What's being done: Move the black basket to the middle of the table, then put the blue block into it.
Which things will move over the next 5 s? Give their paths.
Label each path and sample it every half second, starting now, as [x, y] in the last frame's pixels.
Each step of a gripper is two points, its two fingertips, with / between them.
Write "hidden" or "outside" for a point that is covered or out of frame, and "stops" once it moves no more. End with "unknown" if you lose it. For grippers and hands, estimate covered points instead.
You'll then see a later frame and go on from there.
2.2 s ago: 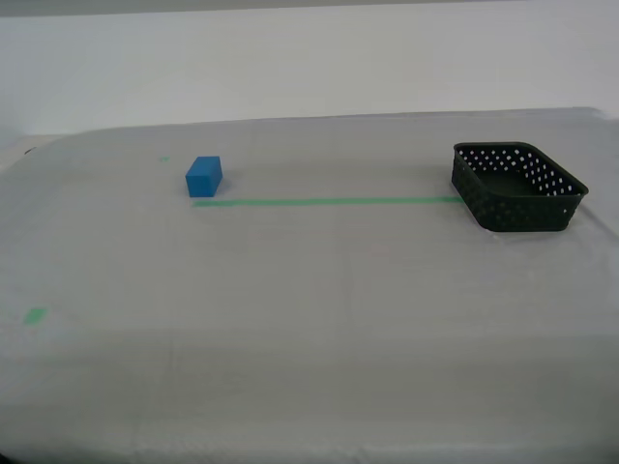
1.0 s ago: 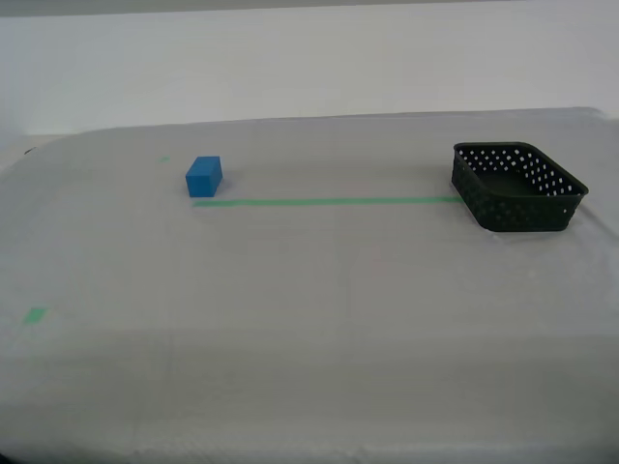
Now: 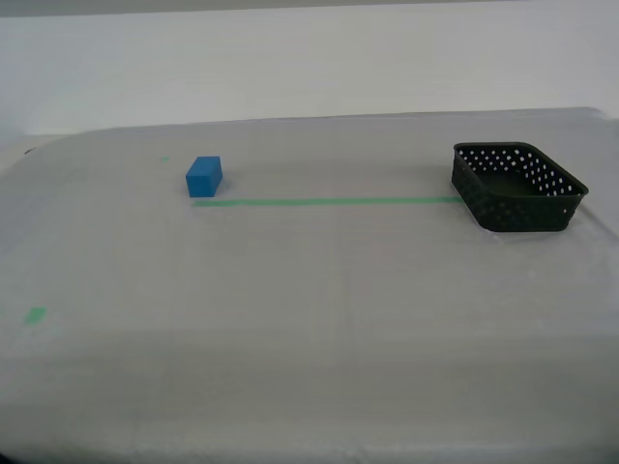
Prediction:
right gripper: outside outside outside outside outside outside outside [598, 30]/[604, 31] [572, 71]/[577, 72] stops

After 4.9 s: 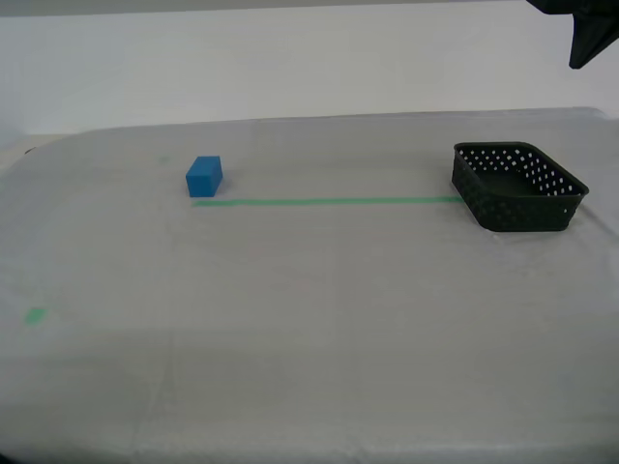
right gripper: [572, 68]/[577, 69] [563, 69]/[586, 68] [550, 69]/[598, 67] [541, 72]/[601, 70] [535, 90]/[592, 88] [531, 122]/[588, 119] [531, 132]/[589, 131] [526, 148]/[582, 147] [518, 166]/[572, 166] [515, 180]/[561, 180] [523, 179]/[551, 179]

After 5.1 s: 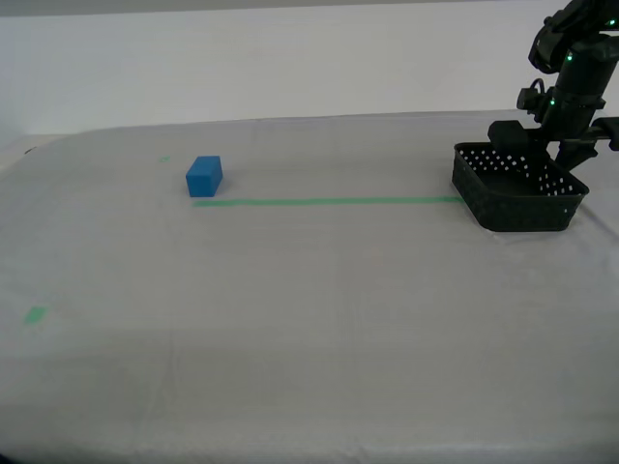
black perforated basket: [517, 187] [518, 173] [520, 143] [447, 140] [374, 138] [347, 159] [334, 188] [332, 200] stops
right gripper: [524, 179]/[549, 179] [542, 165]/[546, 165] [548, 132]/[553, 132] [479, 132]/[484, 132] [410, 132]/[414, 132] [385, 155]/[390, 155] [372, 184]/[377, 184] [365, 182]/[380, 182] [358, 170]/[387, 171] [351, 158]/[393, 159] [366, 140]/[421, 142]

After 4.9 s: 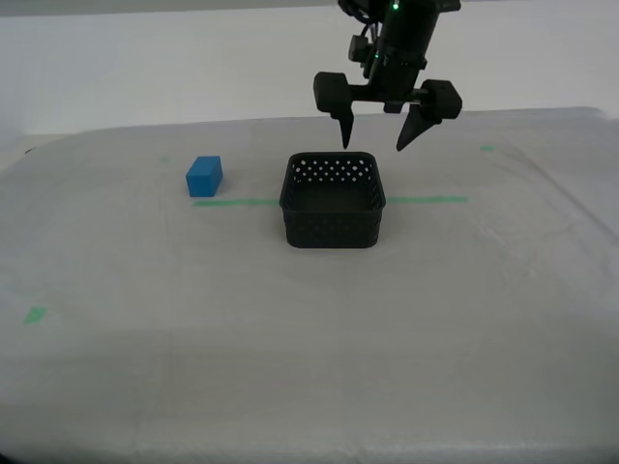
right gripper: [345, 148]/[399, 150] [442, 112]/[502, 113] [498, 98]/[562, 98] [526, 99]/[592, 98] stops

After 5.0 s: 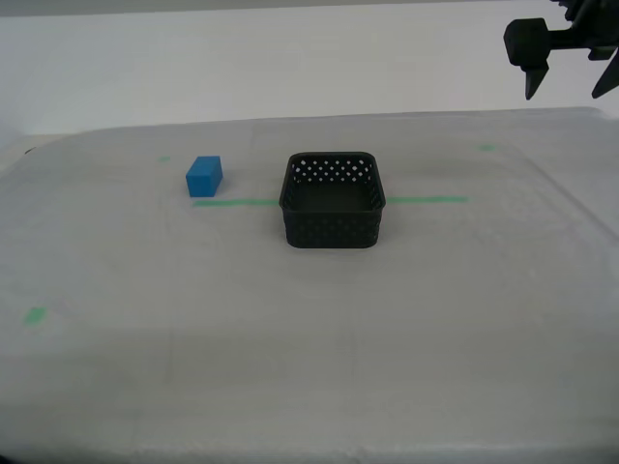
left gripper: outside [120, 20]/[125, 19] [150, 34]/[155, 33] [147, 41]/[172, 38] [129, 44]/[190, 39] [133, 51]/[193, 43] [151, 85]/[207, 79] [163, 111]/[217, 105] [175, 131]/[226, 126] [183, 167]/[232, 163] [186, 175]/[231, 172]

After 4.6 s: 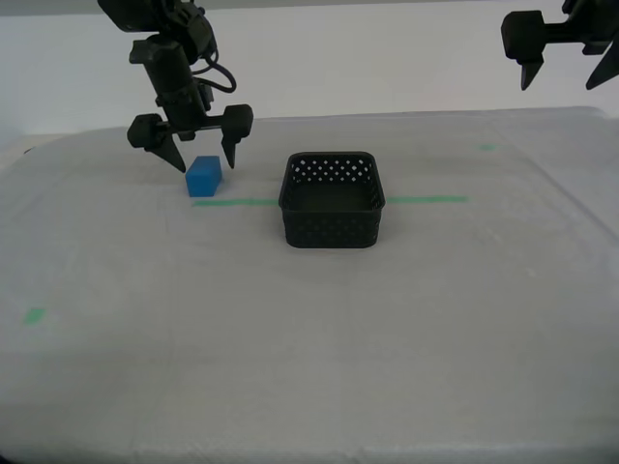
blue block: [204, 177] [205, 177] [205, 177] [206, 177] [206, 176] [211, 161] [251, 147] [287, 139] [300, 159] [314, 179] [325, 196]
left gripper: [185, 172]/[233, 168] [186, 175]/[231, 173] [188, 178]/[228, 178] [190, 181]/[225, 182] [189, 179]/[219, 182] [195, 165]/[225, 167] [237, 154]/[267, 153] [272, 146]/[305, 144] [280, 154]/[322, 151] [288, 162]/[338, 158] [295, 168]/[352, 164]

